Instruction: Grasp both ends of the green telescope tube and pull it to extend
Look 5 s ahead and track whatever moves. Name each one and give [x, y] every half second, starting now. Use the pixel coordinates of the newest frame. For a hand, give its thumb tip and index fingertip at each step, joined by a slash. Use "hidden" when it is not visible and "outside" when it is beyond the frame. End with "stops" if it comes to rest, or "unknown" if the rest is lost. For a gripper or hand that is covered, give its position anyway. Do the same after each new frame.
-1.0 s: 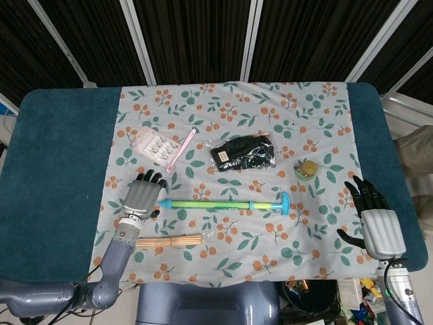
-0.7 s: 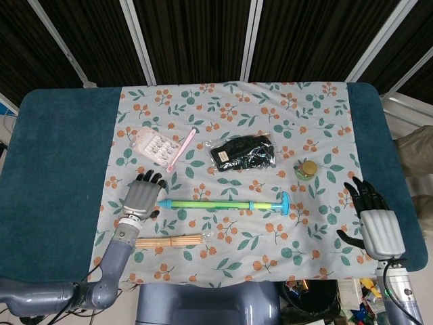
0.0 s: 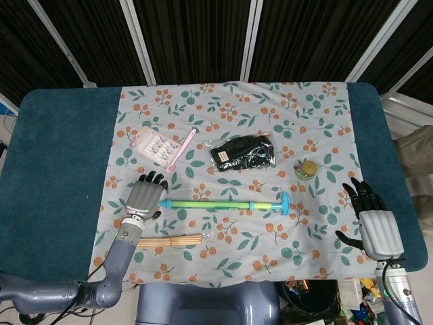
green and blue telescopic tube: [224, 204] [224, 204] [224, 204] [223, 204] [217, 202] [214, 202] [211, 201] [208, 200] stops
left robot hand: [160, 213]/[166, 187] [166, 211]/[173, 188] [174, 209]/[179, 192] [174, 205]/[178, 193] [168, 201]/[173, 190] [164, 204]/[167, 192] [162, 203]/[164, 192] [158, 203]/[162, 192] stops
right robot hand: [336, 231]/[343, 183] [334, 232]/[342, 183] [333, 232]/[340, 184] [331, 231]/[340, 184] [329, 228]/[337, 182] [298, 213]/[300, 183] [267, 214]/[267, 190] [262, 209]/[263, 192] [256, 209]/[257, 194] [254, 209]/[256, 196] [255, 208]/[257, 198]

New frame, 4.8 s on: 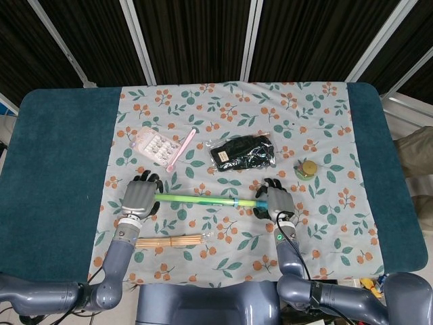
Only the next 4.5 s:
green and blue telescopic tube: [207, 200] [207, 200] [208, 200] [212, 199] [211, 199] [210, 197] [210, 194] [219, 195] [234, 196] [234, 194]
left robot hand: [158, 202]/[161, 191] [158, 202]/[161, 191] [156, 202]/[160, 191] [150, 202]/[153, 191] [137, 202]/[140, 191] [123, 201]/[126, 189] [113, 199]/[115, 188] [111, 204]/[112, 181] [104, 213]/[102, 168] [83, 215]/[75, 167]
right robot hand: [254, 209]/[256, 197] [256, 207]/[258, 198] [262, 207]/[264, 198] [275, 205]/[277, 198] [285, 204]/[287, 197] [297, 203]/[299, 195] [307, 201]/[309, 194] [310, 203]/[315, 186] [318, 210]/[330, 170] [340, 217]/[350, 171]

